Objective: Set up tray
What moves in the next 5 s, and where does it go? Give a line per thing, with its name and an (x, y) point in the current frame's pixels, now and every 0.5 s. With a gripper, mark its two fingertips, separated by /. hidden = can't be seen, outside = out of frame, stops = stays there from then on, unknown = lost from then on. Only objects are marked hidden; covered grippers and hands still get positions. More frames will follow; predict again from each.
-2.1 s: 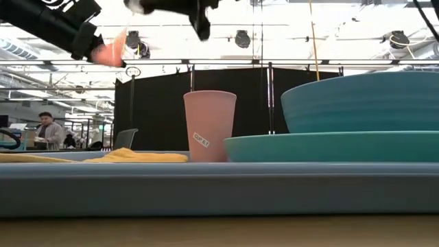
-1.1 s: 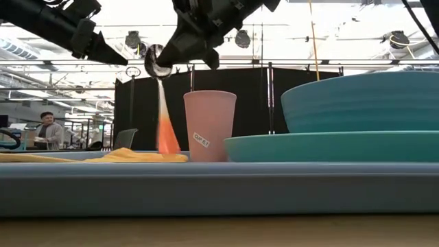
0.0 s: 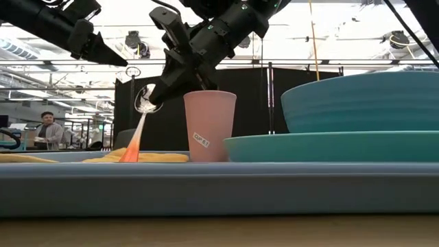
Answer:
metal spoon with orange handle: (139, 126) (137, 118) (133, 103) (139, 120) (148, 124) (148, 122) (152, 104) (157, 81) (152, 88) (141, 116) (140, 126)
pink plastic cup: (209, 126) (209, 126) (209, 126) (210, 126) (211, 126) (212, 126) (212, 126) (212, 126) (214, 126) (217, 126) (218, 126)
robot's right gripper: (151, 101)/(151, 101) (153, 97)/(153, 97) (153, 74)/(153, 74) (163, 98)/(163, 98) (167, 103)/(167, 103) (158, 94)/(158, 94) (158, 93)/(158, 93) (152, 50)/(152, 50) (137, 53)/(137, 53) (131, 91)/(131, 91) (139, 103)/(139, 104)

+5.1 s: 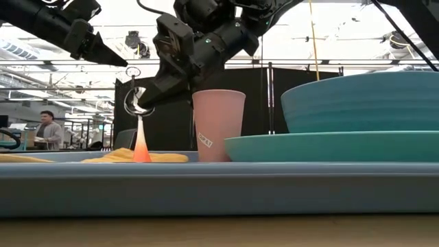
metal spoon with orange handle: (140, 127) (145, 130) (156, 135) (163, 139) (159, 139) (157, 127) (148, 124) (136, 139) (133, 134) (137, 138) (142, 148)
robot's right gripper: (140, 104)/(140, 105) (145, 110)/(146, 111) (151, 125)/(151, 125) (157, 117)/(157, 117) (133, 120)/(133, 120) (133, 116)/(133, 116) (137, 104)/(137, 104) (137, 125)/(137, 125) (141, 111)/(141, 111) (139, 113)/(139, 113) (146, 133)/(146, 133)

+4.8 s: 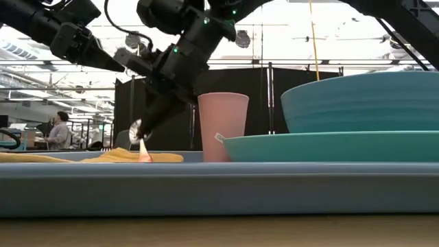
metal spoon with orange handle: (141, 143) (144, 155) stops
robot's left gripper: (126, 69)/(126, 69) (126, 69)/(126, 69) (126, 69)/(125, 69) (126, 67)/(126, 66) (140, 89)/(140, 89) (155, 99)/(155, 98) (151, 98)/(152, 97) (134, 128)/(135, 127) (144, 131)/(139, 130) (143, 140)/(141, 135) (142, 150)/(141, 148)
robot's right gripper: (143, 129)/(143, 129) (143, 130)/(150, 133) (147, 61)/(154, 66) (221, 34)/(221, 34) (267, 58)/(267, 58) (277, 96)/(277, 96) (269, 93)/(269, 93) (269, 83)/(269, 83) stops

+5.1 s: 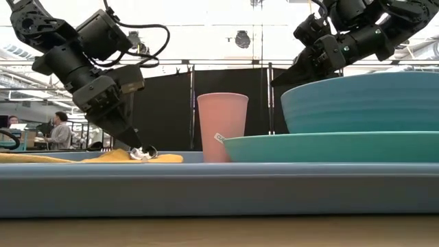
metal spoon with orange handle: (144, 155) (144, 155) (140, 118) (126, 133) (123, 155) (123, 158) stops
robot's left gripper: (144, 148)/(143, 146) (147, 147)/(146, 146) (144, 157)/(142, 156) (146, 157)/(144, 156) (151, 151)/(148, 150) (153, 141)/(149, 140) (150, 144)/(146, 141) (149, 150)/(143, 147) (155, 147)/(149, 144) (153, 149)/(149, 146) (150, 151)/(145, 148)

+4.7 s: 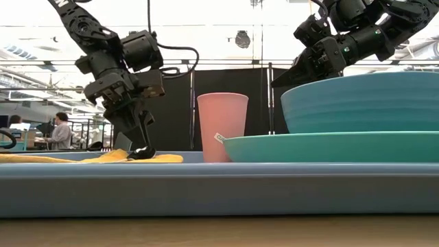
metal spoon with orange handle: (123, 158) (123, 158) (125, 158) (137, 149) (146, 136) (148, 124) (152, 116) (161, 127) (166, 137) (163, 146) (161, 155)
robot's left gripper: (150, 150)/(146, 147) (152, 154)/(147, 152) (152, 152)/(151, 151) (166, 133)/(166, 133) (169, 122)/(169, 122) (168, 111)/(168, 111) (169, 93)/(169, 93) (173, 102)/(173, 102) (173, 121)/(173, 121) (168, 147)/(168, 147) (170, 145)/(172, 141)

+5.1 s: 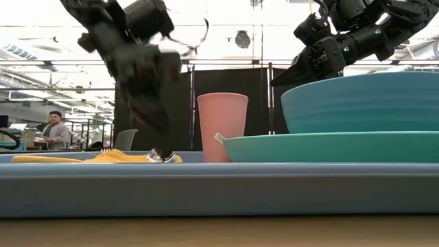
metal spoon with orange handle: (160, 157) (160, 157) (160, 157) (154, 157) (149, 157) (145, 158) stops
yellow cloth napkin: (100, 158) (100, 158) (102, 158) (94, 158) (90, 158) stops
robot's left gripper: (171, 135)/(172, 130) (132, 120)/(131, 119) (106, 183)/(106, 183) (82, 193)/(82, 193) (88, 147)/(86, 146) (127, 91)/(127, 90) (147, 60)/(147, 60) (153, 87)/(153, 87) (160, 102)/(160, 101) (174, 111)/(174, 111) (175, 109)/(176, 109)
robot's right gripper: (269, 83)/(269, 83) (268, 82)/(268, 82) (266, 77)/(266, 77) (267, 79)/(267, 79) (267, 79)/(267, 79) (267, 81)/(267, 81) (269, 85)/(269, 85) (257, 98)/(257, 98) (248, 113)/(248, 113) (241, 107)/(241, 107) (237, 123)/(237, 123)

